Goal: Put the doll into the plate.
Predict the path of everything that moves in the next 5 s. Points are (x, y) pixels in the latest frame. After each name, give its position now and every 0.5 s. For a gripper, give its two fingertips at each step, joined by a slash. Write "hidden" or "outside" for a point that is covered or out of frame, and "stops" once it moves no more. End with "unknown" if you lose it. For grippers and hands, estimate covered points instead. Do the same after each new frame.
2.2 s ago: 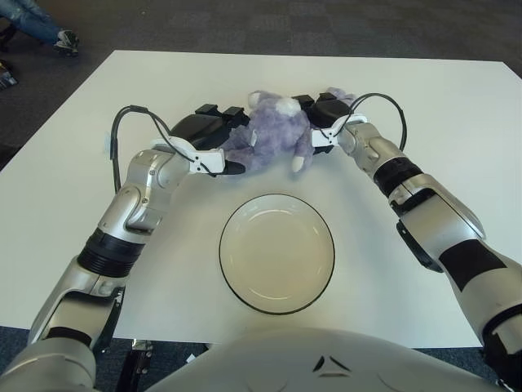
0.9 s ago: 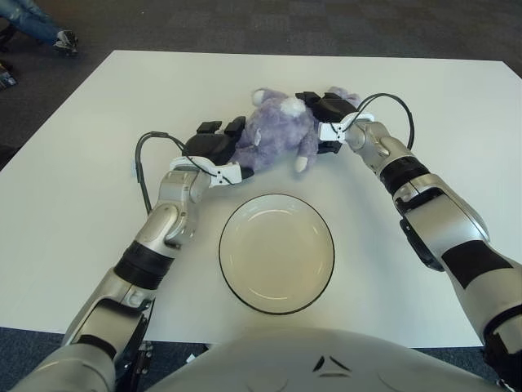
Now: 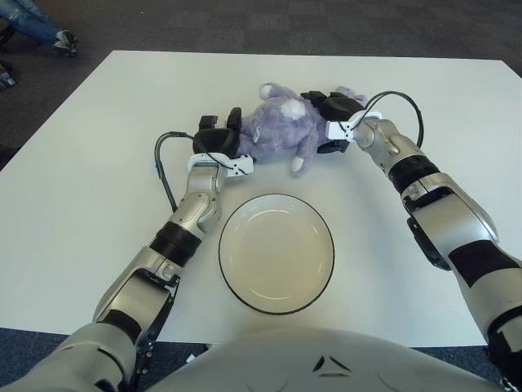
purple plush bunny doll: (291, 128) (291, 128) (294, 131) (295, 131) (294, 131) (293, 131) (291, 124) (289, 116) (289, 123) (289, 130) (288, 138)
left gripper: (252, 160)/(238, 109) (254, 157)/(247, 123) (256, 154)/(255, 126) (257, 153)/(261, 128) (256, 152)/(261, 127) (254, 150)/(259, 124) (250, 144)/(256, 115) (243, 136)/(254, 105) (240, 146)/(252, 109) (236, 155)/(250, 113) (233, 166)/(250, 121)
right gripper: (313, 149)/(299, 100) (314, 147)/(300, 100) (320, 143)/(308, 103) (323, 142)/(309, 105) (323, 142)/(309, 105) (322, 142)/(309, 104) (321, 138)/(308, 97) (325, 130)/(312, 86) (327, 137)/(313, 89) (329, 144)/(314, 93) (330, 152)/(315, 99)

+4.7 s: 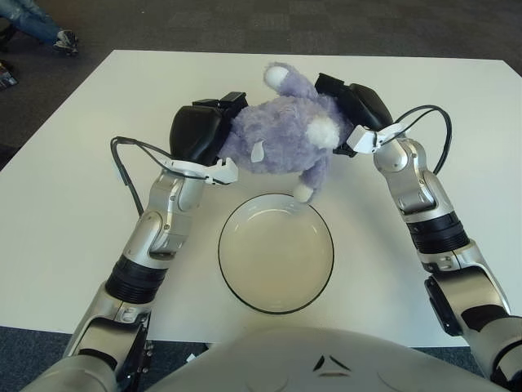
purple plush bunny doll: (289, 132) (288, 143) (287, 153) (287, 157) (285, 169) (285, 180) (284, 187) (283, 193) (283, 196) stops
left gripper: (235, 159)/(250, 115) (232, 170)/(250, 125) (228, 180)/(250, 136) (227, 185)/(250, 139) (224, 197)/(248, 151) (222, 207)/(247, 160) (219, 216)/(245, 167) (217, 224)/(243, 173) (216, 227)/(242, 174) (213, 228)/(240, 175) (212, 230)/(240, 174)
right gripper: (329, 147)/(315, 94) (331, 155)/(315, 103) (333, 163)/(315, 112) (335, 164)/(315, 114) (336, 171)/(313, 120) (338, 178)/(313, 127) (340, 181)/(311, 132) (343, 185)/(310, 137) (345, 189)/(310, 142) (348, 192)/(309, 143) (347, 196)/(311, 144)

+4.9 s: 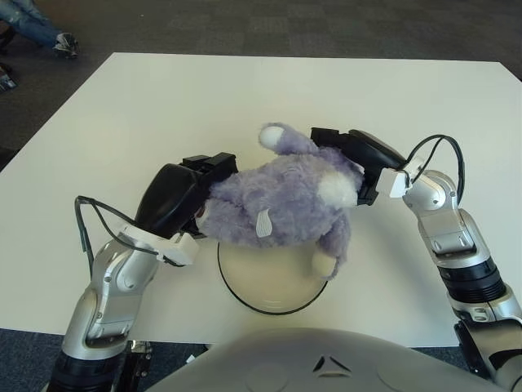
purple plush bunny doll: (284, 198) (284, 196) (284, 196) (285, 200) (286, 205) (287, 209) (288, 211) (288, 211) (287, 210) (286, 207) (285, 205)
left gripper: (212, 229)/(240, 175) (212, 230)/(239, 173) (214, 231)/(241, 169) (215, 232)/(242, 163) (216, 233)/(244, 158) (218, 234)/(245, 152) (216, 234)/(246, 148) (213, 227)/(231, 142) (201, 216)/(211, 133) (192, 206)/(196, 125) (192, 202)/(190, 118)
right gripper: (348, 194)/(311, 145) (343, 202)/(310, 144) (341, 207)/(308, 144) (342, 208)/(307, 143) stops

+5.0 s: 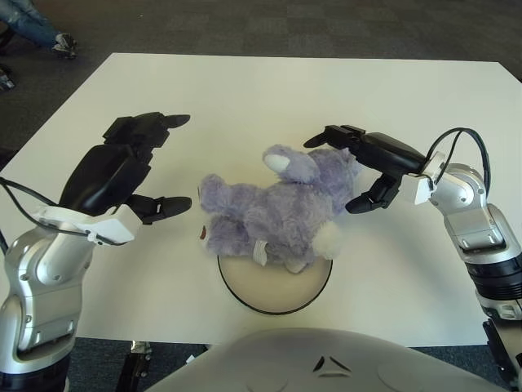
left gripper: (192, 202)/(190, 118) (198, 198)/(193, 112) (198, 188)/(192, 104) (202, 173)/(193, 106) (206, 157)/(195, 108) (211, 145)/(198, 112) (214, 142)/(208, 124) (214, 144)/(209, 130) (215, 147)/(212, 133) (217, 149)/(215, 135) (219, 152)/(219, 137)
right gripper: (346, 208)/(304, 145) (354, 199)/(316, 135) (365, 185)/(332, 118) (368, 168)/(346, 108) (371, 152)/(360, 98) (373, 137)/(373, 90) (374, 133)/(375, 96) (374, 139)/(376, 112) (376, 136)/(378, 116) (378, 131)/(379, 118) (380, 127)/(381, 119)

